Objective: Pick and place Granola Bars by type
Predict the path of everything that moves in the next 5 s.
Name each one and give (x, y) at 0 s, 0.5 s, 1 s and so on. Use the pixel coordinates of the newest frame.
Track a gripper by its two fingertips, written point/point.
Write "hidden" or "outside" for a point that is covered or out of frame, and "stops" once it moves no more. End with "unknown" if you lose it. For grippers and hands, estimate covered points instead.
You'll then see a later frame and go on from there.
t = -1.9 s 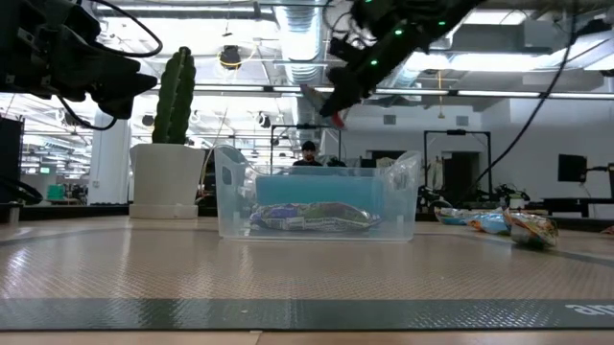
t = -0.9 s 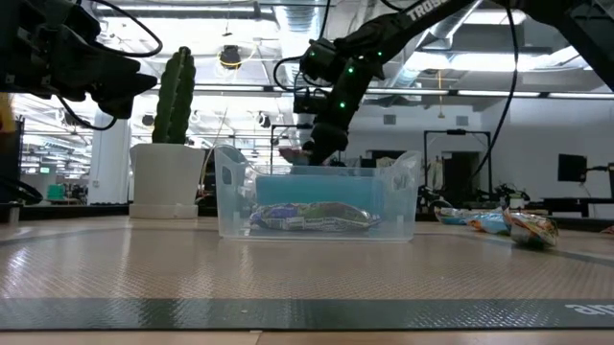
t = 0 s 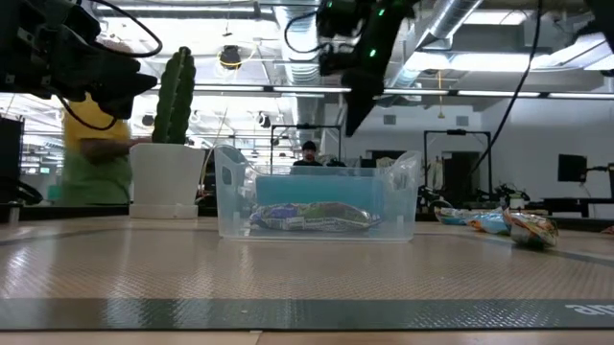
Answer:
blue granola bar: (464, 217) (464, 217) (464, 217) (464, 217) (464, 217) (464, 217) (464, 217) (464, 217) (459, 213) (457, 166) (473, 127)
robot's right gripper: (350, 133)/(350, 132) (425, 101)/(424, 101) (439, 104)/(439, 101) (455, 175)/(458, 168) (465, 198)/(464, 187) (474, 211)/(473, 199) (472, 225)/(470, 212) (469, 222)/(469, 218) (462, 217)/(462, 216) (454, 167)/(454, 166) (473, 126)/(473, 127)

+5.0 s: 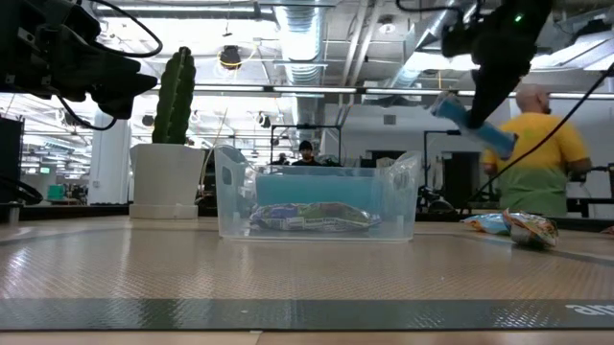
blue granola bar: (473, 127) (473, 105) (385, 92) (343, 120) (331, 177) (326, 199) stops
robot's right gripper: (473, 126)/(473, 127) (470, 104)/(469, 105) (375, 85)/(375, 86) (350, 117)/(349, 117) (339, 150)/(337, 149) (362, 140)/(354, 140) (499, 150)/(474, 149) (565, 214)/(516, 204) (572, 227)/(523, 216) (557, 244)/(512, 230) (550, 244)/(521, 235)

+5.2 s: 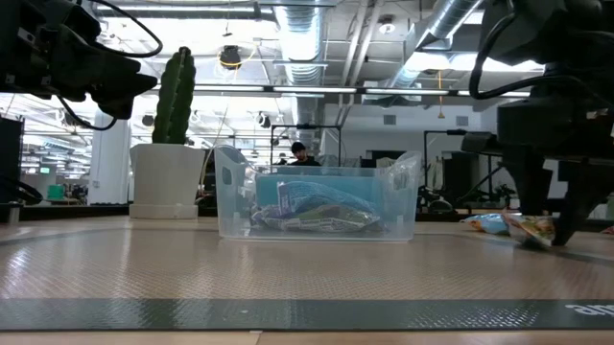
green and orange Chewy granola bar: (530, 230) (516, 228) (513, 228) (512, 228) (529, 229) (530, 230) (531, 230) (522, 192) (500, 160) (424, 151) (349, 142)
robot's right gripper: (546, 243)/(528, 237) (478, 157)/(468, 156) (464, 129)/(455, 129) (496, 198)/(469, 192) (541, 215)/(490, 209) (568, 208)/(512, 206) (550, 249)/(507, 241) (524, 241)/(524, 241) (484, 144)/(482, 145) (334, 76)/(334, 76) (318, 126)/(319, 126)

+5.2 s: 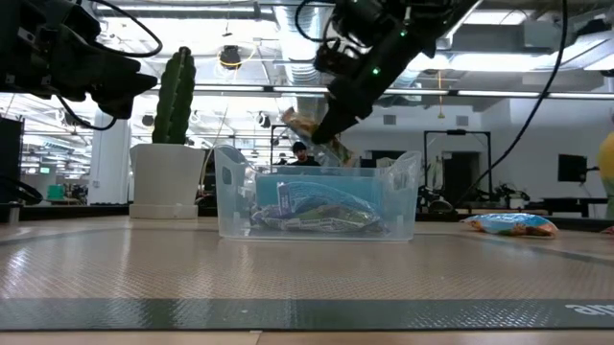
light blue and orange granola bar: (509, 224) (509, 224) (509, 224) (509, 224) (509, 224) (509, 224) (500, 215) (477, 191) (429, 145) (371, 121) (324, 122)
robot's right gripper: (315, 139)/(315, 139) (325, 146)/(326, 144) (359, 152)/(363, 148) (467, 146)/(481, 139) (478, 187)/(500, 180) (486, 226)/(509, 220) (490, 234)/(501, 232) (467, 213)/(472, 213) (414, 145)/(418, 147) (355, 119)/(358, 120) (318, 127)/(319, 126)

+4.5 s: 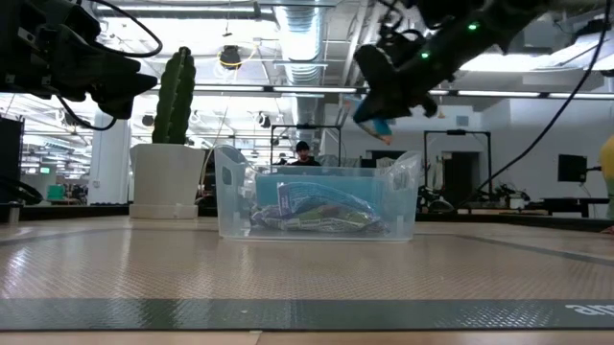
light blue and orange granola bar: (371, 121) (324, 122) (331, 141) hidden hidden hidden hidden hidden hidden hidden hidden
robot's right gripper: (355, 119)/(358, 120) (318, 127)/(319, 126) (327, 149)/(326, 147) (334, 154)/(331, 148) (355, 159)/(357, 151) (439, 135)/(451, 130) (511, 158)/(523, 152) outside outside outside outside

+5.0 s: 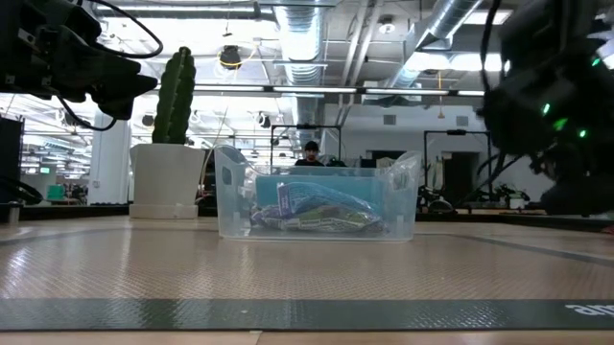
red, blue and yellow granola bar: (609, 231) (594, 231) (570, 231) (555, 218) (505, 185) (387, 138) (345, 118) (320, 137) hidden hidden hidden
robot's right gripper: outside outside (550, 240)/(562, 235) (532, 227)/(532, 227) (487, 181)/(487, 181) (382, 136)/(382, 136) (339, 109)/(340, 109) (315, 134)/(315, 134) (310, 145)/(312, 142) (311, 124)/(317, 121) (372, 100)/(376, 100)

